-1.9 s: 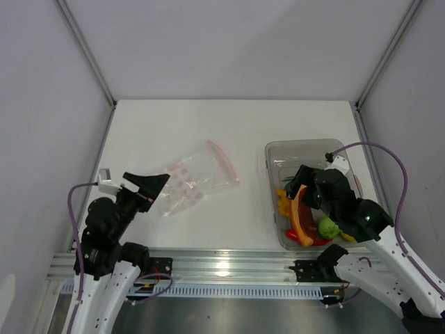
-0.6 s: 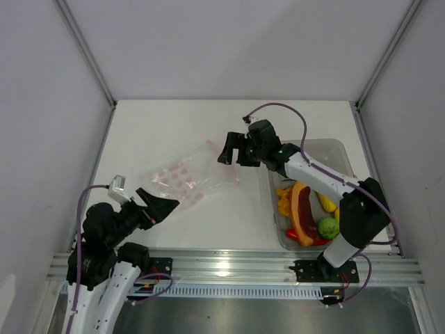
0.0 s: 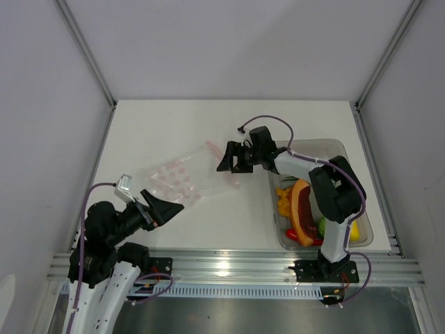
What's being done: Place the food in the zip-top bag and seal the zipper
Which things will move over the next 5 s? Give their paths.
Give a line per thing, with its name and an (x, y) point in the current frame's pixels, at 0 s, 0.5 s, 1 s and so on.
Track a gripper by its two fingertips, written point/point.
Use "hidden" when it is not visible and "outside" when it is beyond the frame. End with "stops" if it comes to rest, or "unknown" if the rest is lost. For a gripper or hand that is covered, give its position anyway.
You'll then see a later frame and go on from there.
clear zip-top bag with pink dots: (190, 177) (188, 176) (190, 177) (182, 177) (178, 177) (169, 177) (168, 178) (169, 178) (184, 181) (191, 166) (183, 175)
robot's left gripper: (171, 210)/(182, 205) (171, 210)/(182, 205) (173, 210)/(184, 204) (174, 210)/(185, 204) (174, 211)/(185, 205) (173, 211)/(184, 205) (172, 212)/(184, 205) (167, 209)/(180, 200) (162, 201)/(175, 190) (167, 188)/(178, 176) (172, 189)/(182, 174)
robot's right gripper: (218, 169)/(232, 171) (218, 173)/(230, 173) (225, 166)/(238, 166) (218, 177)/(224, 177) (215, 176)/(220, 175) (207, 178)/(211, 177) (202, 179)/(206, 179) (197, 187)/(197, 187) (203, 187)/(203, 187) (221, 177)/(221, 177) (209, 197)/(209, 197)

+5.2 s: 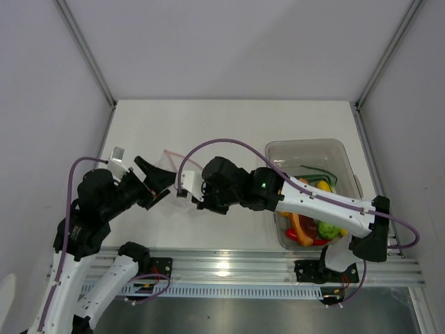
clear zip-top bag with pink dots: (178, 184) (176, 187) (179, 190) (183, 199) (186, 206) (185, 207) (188, 208) (197, 205) (208, 194) (214, 185) (214, 183)
robot's left gripper: (170, 189)/(181, 175) (169, 193)/(182, 180) (177, 198)/(187, 190) (183, 192)/(184, 192) (183, 194)/(183, 194) (183, 197)/(183, 197) (187, 199)/(187, 199) (181, 200)/(191, 197) (193, 202)/(204, 202) (196, 199)/(210, 198) (202, 201)/(210, 200)
robot's right gripper: (205, 204)/(205, 204) (202, 208)/(202, 208) (200, 207)/(200, 207) (194, 216)/(194, 216) (193, 221)/(207, 201) (222, 198)/(242, 188) (214, 203)/(226, 197) (220, 203)/(220, 203) (222, 194)/(222, 194) (227, 189)/(227, 189) (221, 192)/(221, 192)

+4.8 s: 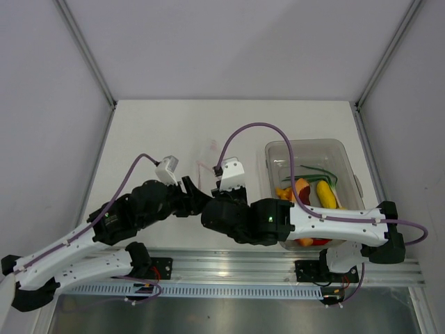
clear zip-top bag with pink dots: (216, 181) (211, 187) (200, 188) (200, 196) (203, 197) (204, 199) (204, 199) (205, 200) (207, 201) (214, 204) (222, 206)
orange and dark red meat slab: (303, 212) (303, 212) (303, 212) (303, 212) (303, 212) (303, 212) (303, 212) (302, 213) (303, 212) (299, 195) (293, 175)
robot's left gripper: (201, 200)/(213, 199) (201, 200)/(201, 200) (190, 191)/(190, 191) (202, 195)/(202, 195) (206, 193)/(206, 193) (205, 195)/(205, 195) (205, 196)/(205, 196) (207, 197)/(207, 197) (208, 198)/(208, 198) (212, 200)/(212, 200) (221, 201)/(221, 201)
robot's right gripper: (223, 190)/(223, 190) (223, 191)/(223, 191) (226, 185)/(229, 184) (224, 194)/(248, 187) (286, 161)/(311, 168) (301, 174)/(323, 186) (294, 181)/(315, 191) (293, 185)/(310, 191) (297, 182)/(308, 186) (295, 159)/(308, 162) (285, 145)/(294, 137)

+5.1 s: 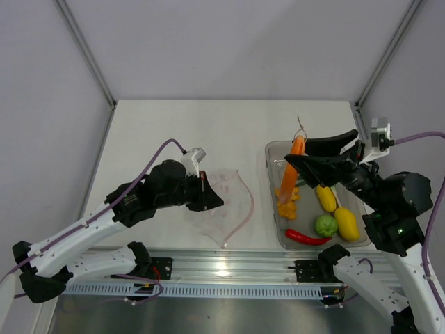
clear zip-top bag with pink dots: (224, 206) (238, 200) (236, 200) (237, 202) (236, 201) (234, 202) (233, 202) (226, 202) (227, 206) (228, 209) (227, 210)
orange and dark red meat slab: (292, 170) (276, 180) (263, 183) (255, 182) (255, 181) (243, 181) (251, 192) (228, 219) (228, 225) stops
robot's left gripper: (222, 202)/(222, 202) (233, 198)/(233, 198) (235, 196)/(235, 196) (234, 197)/(234, 197) (234, 196)/(234, 196) (232, 196)/(232, 196) (231, 197)/(231, 197) stops
robot's right gripper: (286, 151)/(293, 138) (273, 171)/(272, 151) (260, 179)/(259, 156) (256, 178)/(254, 155) (254, 177)/(253, 154) (236, 173)/(239, 155) (246, 182)/(251, 155) (245, 179)/(256, 151) (254, 171)/(271, 160) (238, 208)/(248, 201) (236, 221)/(245, 215)

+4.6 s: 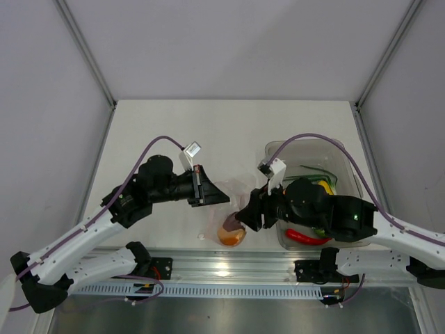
clear zip-top bag with pink dots: (228, 209) (227, 210) (221, 211) (207, 213) (215, 214) (215, 211) (217, 214) (217, 211) stops
orange and dark red meat slab: (232, 228) (230, 224) (221, 224) (200, 232) (211, 232) (209, 228) (209, 229) (210, 227) stops
green onion: (321, 183) (321, 183) (321, 183) (321, 183) (321, 183) (321, 183) (321, 183) (321, 183) (321, 183) (323, 181) (312, 170)
yellow corn cob: (325, 196) (325, 196) (325, 196) hidden hidden (325, 196) (325, 196) (325, 196) (325, 196) (326, 197) (313, 191)
robot's left gripper: (229, 198)/(229, 198) (229, 198)/(229, 198) (212, 204)/(212, 204) (202, 204)/(202, 204) (208, 204)/(208, 204) (213, 200)/(213, 200) (224, 205)/(224, 205) (226, 203)/(226, 203) stops
robot's right gripper: (236, 215)/(246, 207) (239, 217)/(244, 215) (239, 189)/(239, 189) (232, 196)/(232, 196) (231, 199)/(249, 191) (304, 155)/(329, 162) (324, 160)/(341, 175) (332, 176)/(345, 189) (332, 186)/(344, 197) (336, 193)/(342, 198) (328, 184)/(328, 184)

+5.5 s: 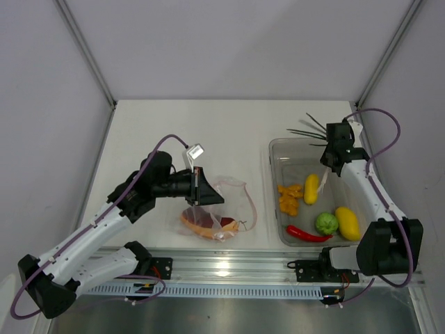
clear zip-top bag with pink dots: (216, 209) (220, 206) (218, 203) (221, 202) (227, 203) (223, 200) (213, 198) (216, 200) (219, 202) stops
orange and dark red meat slab: (209, 224) (212, 221) (211, 219) (218, 219) (228, 220) (220, 217) (207, 212) (213, 215) (217, 218) stops
green onion: (319, 148) (290, 141) (268, 187) (256, 211) (235, 202) (226, 189) (228, 184) (235, 186) (243, 191) (248, 196) (248, 195)
robot's left gripper: (224, 200)/(224, 200) (226, 194)/(226, 194) (224, 191)/(224, 191) (222, 191)/(222, 191) (218, 193)/(218, 193) (220, 191)/(220, 191) (227, 191)/(227, 191) (228, 190)/(228, 190) (230, 189)/(230, 189) stops
robot's right gripper: (332, 161)/(332, 161) (300, 155)/(300, 155) (276, 198)/(276, 198) (265, 225)/(265, 225) (244, 217)/(244, 217) (236, 205)/(236, 205) (229, 201)/(231, 204) (225, 193)/(234, 199) (241, 204)/(253, 205) (251, 205)/(265, 202) (259, 236)/(271, 229)

